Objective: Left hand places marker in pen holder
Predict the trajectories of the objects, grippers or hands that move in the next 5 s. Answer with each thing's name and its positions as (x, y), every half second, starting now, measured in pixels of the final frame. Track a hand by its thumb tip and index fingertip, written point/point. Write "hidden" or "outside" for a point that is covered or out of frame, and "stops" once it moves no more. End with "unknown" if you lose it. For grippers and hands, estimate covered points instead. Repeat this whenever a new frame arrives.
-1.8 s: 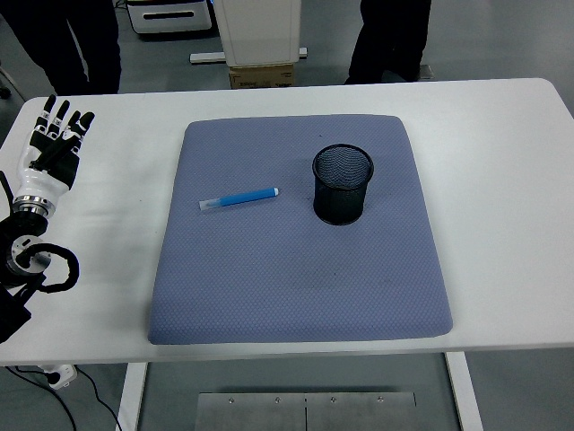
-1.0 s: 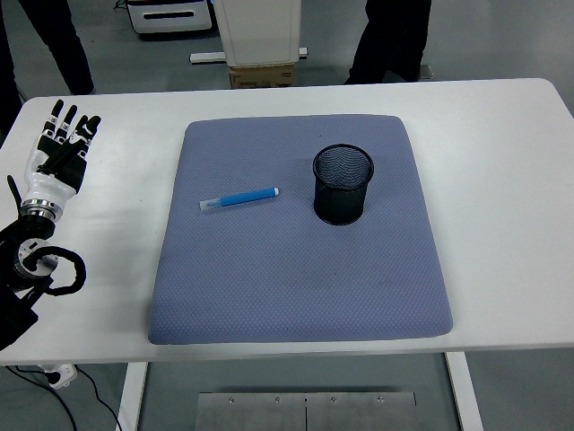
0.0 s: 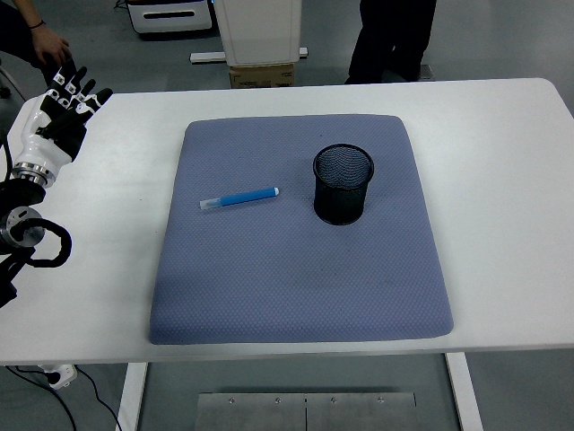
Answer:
black and white robot hand: (91, 113)/(111, 90) (162, 146)/(175, 95) (218, 182)/(231, 109) (221, 217)/(256, 150) (227, 213)/(260, 147) (231, 210)/(261, 155) (231, 211)/(259, 167) (235, 208)/(259, 178) (237, 207)/(258, 185) (236, 211)/(257, 190) (240, 205)/(250, 200)

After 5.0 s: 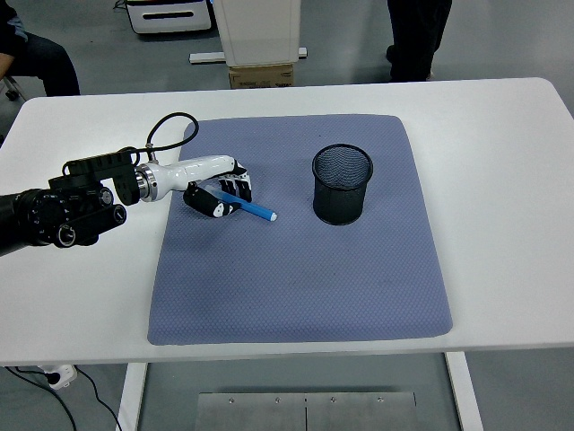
blue marker: (241, 203) (241, 206) (240, 209) (240, 209) (240, 209) (240, 209) (240, 209) (239, 209) (239, 205) (241, 189) (244, 168)
black and white robot hand: (240, 205)/(250, 200) (238, 204)/(250, 199) (237, 203)/(257, 178) (238, 210)/(268, 159) (241, 217)/(267, 181) (241, 217)/(265, 191) (241, 220)/(263, 199) (241, 218)/(257, 206) (241, 210)/(253, 205) (242, 194)/(253, 189) (246, 173)/(256, 166)

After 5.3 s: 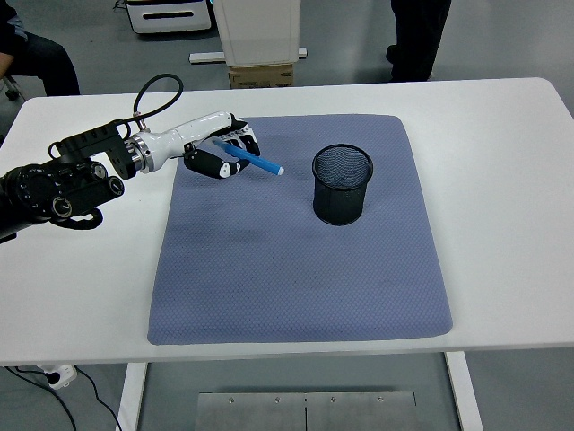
blue marker: (247, 156) (254, 122) (286, 106) (329, 99) (354, 89) (374, 87) (383, 87) (379, 94) (375, 115) (375, 122) (376, 126)
black and white robot hand: (248, 162)/(259, 154) (257, 128)/(267, 119) (288, 112)/(298, 101) (330, 104)/(340, 93) (355, 93)/(364, 80) (373, 91)/(381, 77) (381, 92)/(388, 76) (378, 99)/(383, 83) (377, 119)/(380, 103) (376, 127)/(379, 110) (377, 130)/(380, 114)

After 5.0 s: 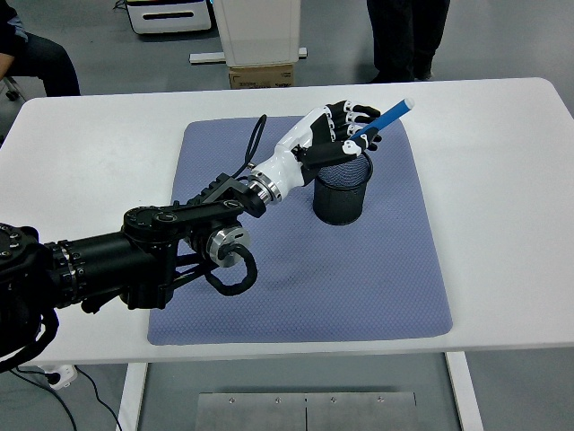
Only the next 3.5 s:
blue marker: (376, 126) (360, 171) (347, 182) stops
black and white robot hand: (377, 130)/(380, 114) (384, 138)/(382, 97) (385, 131)/(367, 71) (356, 99)/(336, 27) (302, 115)/(289, 39) (240, 132)/(230, 62) (202, 114)/(168, 60) (161, 108)/(120, 72)
human hand on the left: outside outside outside outside outside (59, 1)/(58, 7) (151, 7)/(159, 19) (235, 31)/(242, 43)

